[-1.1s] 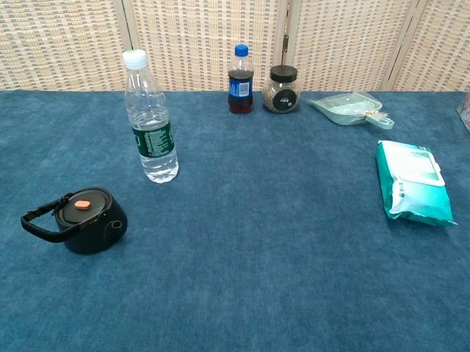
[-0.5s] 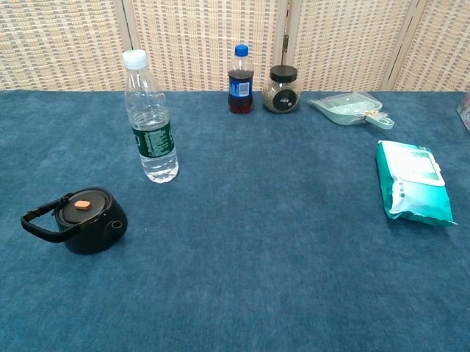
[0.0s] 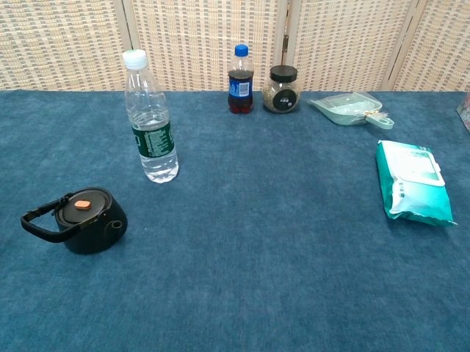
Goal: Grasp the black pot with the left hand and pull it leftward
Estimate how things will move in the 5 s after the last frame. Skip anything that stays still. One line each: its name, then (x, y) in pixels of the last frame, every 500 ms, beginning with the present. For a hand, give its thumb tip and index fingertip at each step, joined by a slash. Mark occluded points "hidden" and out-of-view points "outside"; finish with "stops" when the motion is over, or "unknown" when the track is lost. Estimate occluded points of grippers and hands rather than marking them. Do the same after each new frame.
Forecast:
black pot with handle: (85, 221) (85, 221) (85, 221) (86, 218) (88, 209) stops
left robot hand: outside (20, 224)/(76, 143) (69, 230)/(125, 154) (82, 236)/(136, 163) (76, 223)/(121, 155) (64, 215)/(106, 160) (41, 229)/(83, 181) (33, 240)/(70, 199) (35, 245)/(66, 209) (38, 254)/(64, 218) (42, 263)/(63, 228)

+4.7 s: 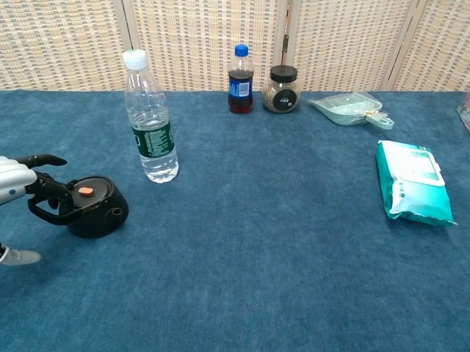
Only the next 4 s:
black pot with handle: (88, 207) (90, 208) (90, 209) (92, 214) (63, 205) (38, 196) (30, 190) (26, 190) (21, 188)
left robot hand: (40, 257)/(64, 222) (43, 267)/(62, 232) (51, 268)/(44, 243) (95, 227)/(53, 217) (71, 174)/(26, 185) (51, 134)/(5, 159) (43, 143)/(11, 154) (37, 150)/(18, 155) (36, 153)/(18, 157)

